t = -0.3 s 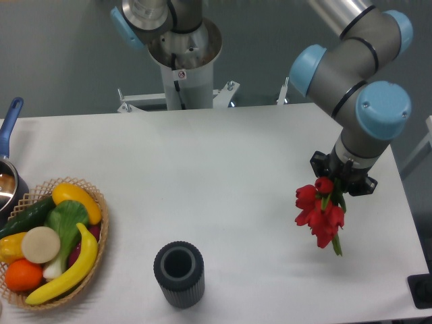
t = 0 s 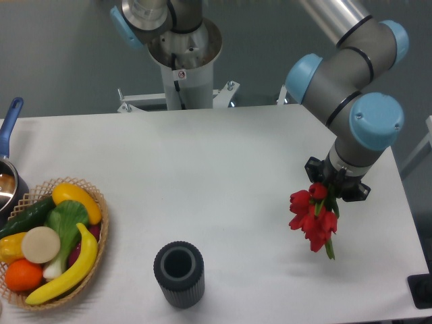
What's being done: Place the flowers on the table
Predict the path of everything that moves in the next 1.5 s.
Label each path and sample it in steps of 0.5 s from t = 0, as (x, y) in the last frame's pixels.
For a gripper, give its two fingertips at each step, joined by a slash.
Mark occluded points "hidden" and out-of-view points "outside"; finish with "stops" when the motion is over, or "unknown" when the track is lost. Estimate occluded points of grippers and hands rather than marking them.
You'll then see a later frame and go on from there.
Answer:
red tulip bouquet: (315, 218) (302, 224) (288, 232) (262, 231)
gripper: (326, 195)/(326, 195) (319, 198)/(318, 197) (303, 216)/(293, 210) (313, 223)/(279, 204)

